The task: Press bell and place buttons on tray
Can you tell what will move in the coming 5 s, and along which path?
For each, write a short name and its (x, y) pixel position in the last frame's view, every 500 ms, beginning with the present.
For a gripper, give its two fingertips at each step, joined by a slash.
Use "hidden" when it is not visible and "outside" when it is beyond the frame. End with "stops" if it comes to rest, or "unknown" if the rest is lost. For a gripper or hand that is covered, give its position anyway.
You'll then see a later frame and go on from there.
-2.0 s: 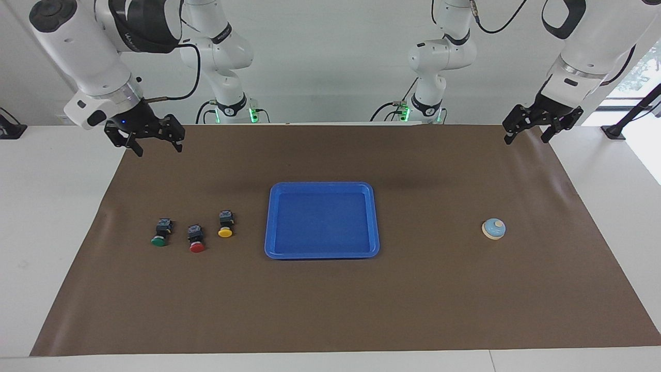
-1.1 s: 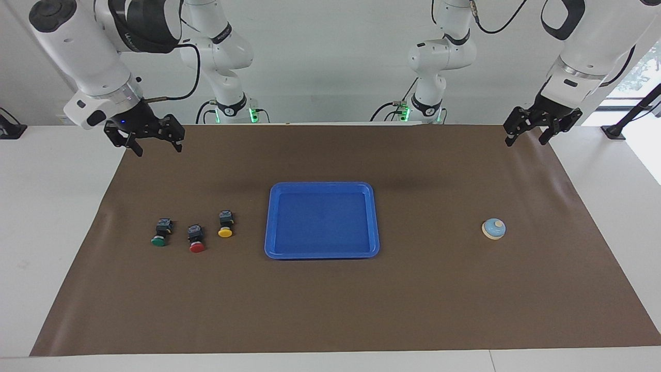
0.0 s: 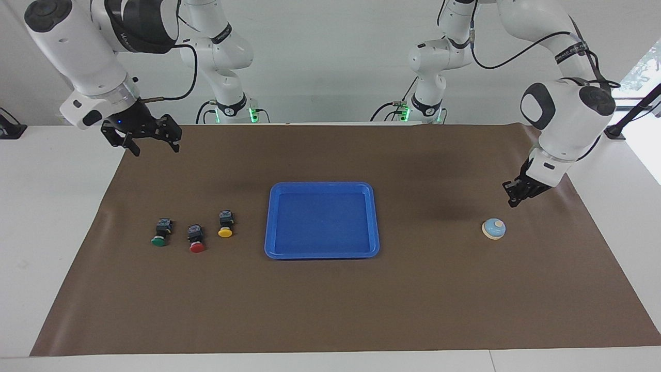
green push button: (161, 233) (161, 233) (161, 233) (161, 233) (161, 233) (161, 233) (161, 233) (159, 233) (156, 235) (158, 235) (183, 234)
robot's left gripper: (512, 214)/(512, 214) (505, 218)/(506, 218) (500, 221)/(501, 221) (510, 209)/(515, 208) (505, 164)/(535, 161) (501, 152)/(532, 149) (504, 146)/(535, 143) (506, 148)/(537, 144) (507, 144)/(538, 140) (499, 137)/(532, 135) (500, 137)/(533, 135)
robot's right gripper: (139, 153)/(175, 149) (139, 153)/(176, 150) (140, 153)/(176, 150) (135, 160)/(171, 157) (134, 203)/(167, 202) (143, 211)/(173, 211) (145, 221)/(174, 222) (143, 228)/(171, 229) (152, 232)/(166, 233) (152, 232)/(166, 233) (182, 230)/(197, 231)

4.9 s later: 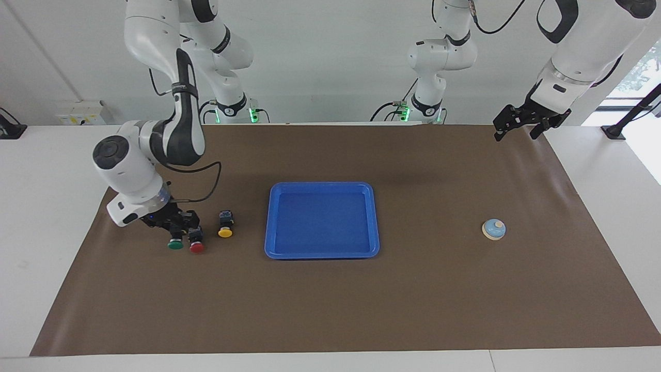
green push button: (176, 236) (246, 221) (287, 215) (293, 215) (290, 217) (284, 219) stops
robot's right gripper: (173, 231)/(188, 232) (269, 211)/(283, 214) (287, 212)/(301, 214) (287, 211)/(300, 214) (280, 213)/(293, 215) (263, 207)/(291, 212) (182, 217)/(214, 216) (179, 225)/(210, 217) (174, 230)/(204, 220) (176, 234)/(206, 224) (183, 236)/(203, 230)

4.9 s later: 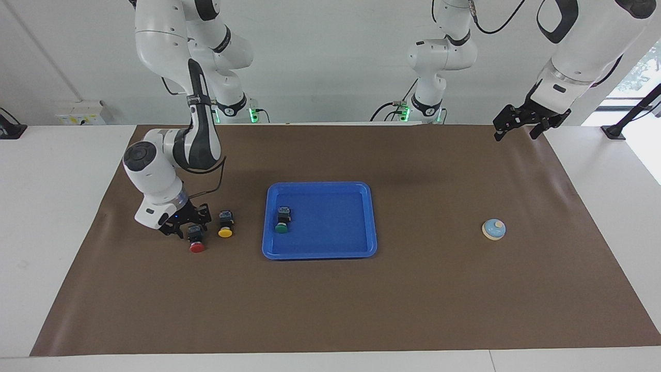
red push button: (196, 239) (196, 240) (245, 230) (298, 215) (310, 216) stops
robot's right gripper: (181, 236)/(204, 229) (188, 236)/(201, 232) (245, 223)/(258, 223) (309, 206)/(321, 207) (307, 212)/(318, 214) (301, 211)/(320, 212) (242, 220)/(273, 216) (202, 230)/(233, 223) (209, 226)/(238, 219) stops

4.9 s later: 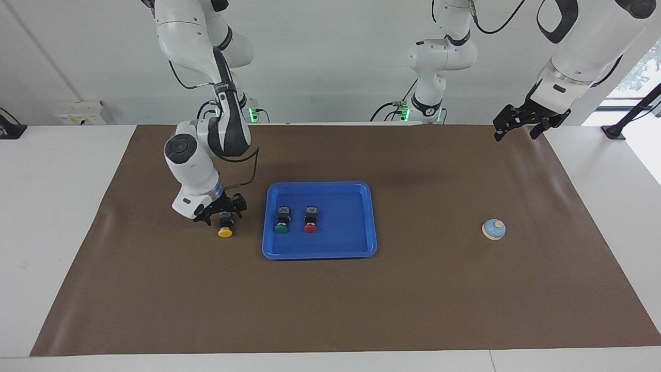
yellow push button: (226, 224) (226, 224) (234, 223) (275, 216) (332, 206) (338, 210) (338, 214) stops
robot's right gripper: (210, 223)/(239, 217) (220, 223)/(233, 220) (222, 223)/(234, 222) (282, 205)/(296, 205) (328, 202)/(340, 202) (333, 207)/(345, 207) (323, 203)/(352, 204) (255, 195)/(291, 193) (185, 170)/(222, 164) (164, 165)/(201, 160) (157, 164)/(193, 160)

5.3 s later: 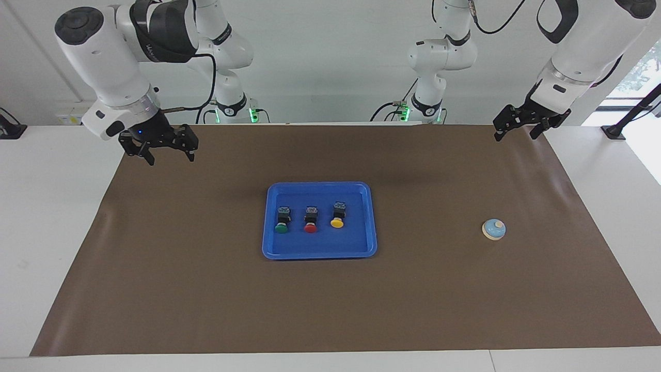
robot's left gripper: (500, 137)/(533, 135) (500, 137)/(533, 135) (500, 137)/(533, 135) (500, 137)/(533, 135) (500, 137)/(533, 135) (499, 136)/(532, 134) (506, 150)/(524, 148) (511, 204)/(511, 204) (505, 218)/(505, 218) (499, 221)/(501, 221) (500, 165)/(524, 162)

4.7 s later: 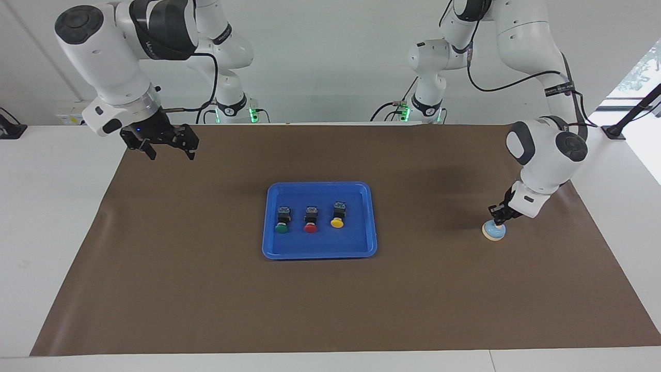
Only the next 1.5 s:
robot's left gripper: (502, 207)/(512, 205) (496, 143)/(527, 140) (490, 141)/(522, 140) (494, 147)/(525, 145)

